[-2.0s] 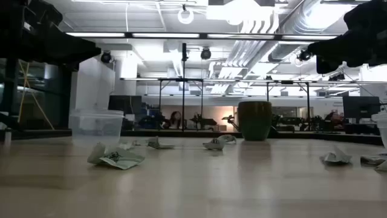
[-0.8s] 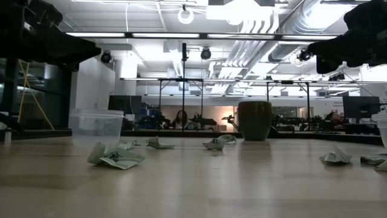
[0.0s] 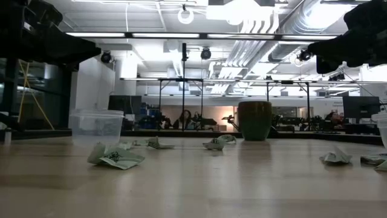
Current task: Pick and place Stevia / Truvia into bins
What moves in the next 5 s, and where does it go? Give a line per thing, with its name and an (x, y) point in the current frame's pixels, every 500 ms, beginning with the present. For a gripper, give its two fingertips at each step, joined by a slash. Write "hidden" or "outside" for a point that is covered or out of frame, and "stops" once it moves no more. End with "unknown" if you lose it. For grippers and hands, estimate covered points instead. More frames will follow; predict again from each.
robot's right gripper: (309, 48)/(309, 48) (309, 48)/(309, 48) (309, 48)/(309, 48) (309, 48)/(309, 48) (309, 46)/(309, 46) (299, 50)/(299, 50) (297, 37)/(290, 46) (283, 17)/(270, 28) (298, 35)/(272, 48) (318, 94)/(283, 99) (346, 158)/(307, 153)

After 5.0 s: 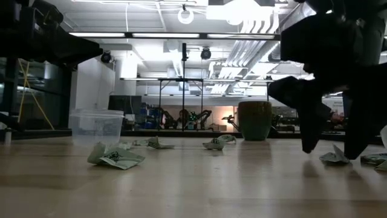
crumpled green sweetener packet: (335, 156) (338, 156) (342, 156) (328, 118) hidden hidden hidden hidden hidden hidden hidden
robot's right gripper: (346, 158)/(307, 153) (345, 160)/(318, 157) (344, 160)/(341, 160) (326, 119)/(326, 119) outside outside (326, 75)/(305, 80) outside/(364, 125) outside/(385, 145) outside outside

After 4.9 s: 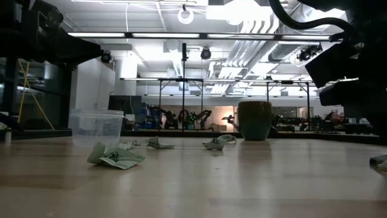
crumpled green sweetener packet: (382, 161) (377, 158) (373, 155) (376, 130) (381, 100) hidden hidden hidden hidden hidden hidden
robot's right gripper: outside outside/(383, 160) outside outside/(386, 149) (386, 102)/(386, 102) outside outside (376, 84)/(364, 85) outside/(349, 107) outside/(379, 164) outside

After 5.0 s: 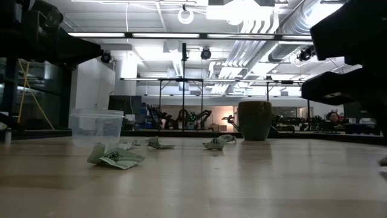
crumpled green sweetener packet: hidden hidden (384, 137) (376, 141) stops
crumpled green sweetener packet: (386, 161) (374, 127) (366, 115) (353, 122) (344, 141) (340, 112) (359, 92) (376, 117) (378, 139) stops
clear plastic bin: hidden (383, 128) (382, 131) (375, 134) stops
robot's right gripper: outside outside (356, 110)/(355, 110) (349, 131)/(348, 131) (335, 157)/(335, 157) (323, 112)/(323, 112) (347, 88)/(347, 88) (372, 111)/(367, 109) (283, 44)/(271, 48) (233, 82)/(232, 82) (218, 123)/(217, 118)

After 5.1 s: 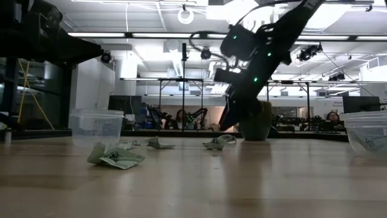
crumpled green sweetener packet: (226, 139) (226, 139) (230, 140) (272, 103) (354, 89) (375, 112) (373, 127) (372, 139) stops
robot's left gripper: (103, 52)/(100, 48) (103, 52)/(100, 49) (103, 52)/(100, 49) (103, 53)/(100, 49) (103, 53)/(100, 49) (103, 53)/(100, 49) (103, 53)/(100, 49) (103, 53)/(100, 49) (103, 54)/(100, 49) (103, 10)/outside (164, 9)/outside
robot's right gripper: (218, 131)/(218, 125) (224, 143)/(223, 138) (224, 141)/(224, 141) (272, 102)/(272, 102) (365, 87)/(364, 87) (378, 98)/(371, 99) (236, 67)/(229, 71) (267, 55)/(264, 58) (297, 48)/(293, 51) (294, 55)/(291, 57) (294, 60)/(291, 61)

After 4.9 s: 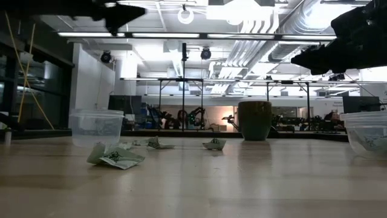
crumpled green sweetener packet: (214, 145) (214, 145) (214, 145) (214, 145) (214, 145) (218, 127) (203, 107) (129, 99) (103, 105) (97, 116) (97, 122)
robot's left gripper: (148, 10)/outside (209, 49)/(211, 41) (219, 112)/(221, 109) (223, 136)/(225, 137) (222, 146)/(224, 148) (236, 130)/(236, 130) (204, 109)/(204, 108) (123, 101)/(121, 101) (100, 101)/(98, 102) (122, 97)/(117, 101) (171, 118)/(167, 119)
robot's right gripper: (294, 59)/(291, 60) (295, 63)/(292, 64) (296, 69)/(293, 70) (295, 74)/(292, 75) stops

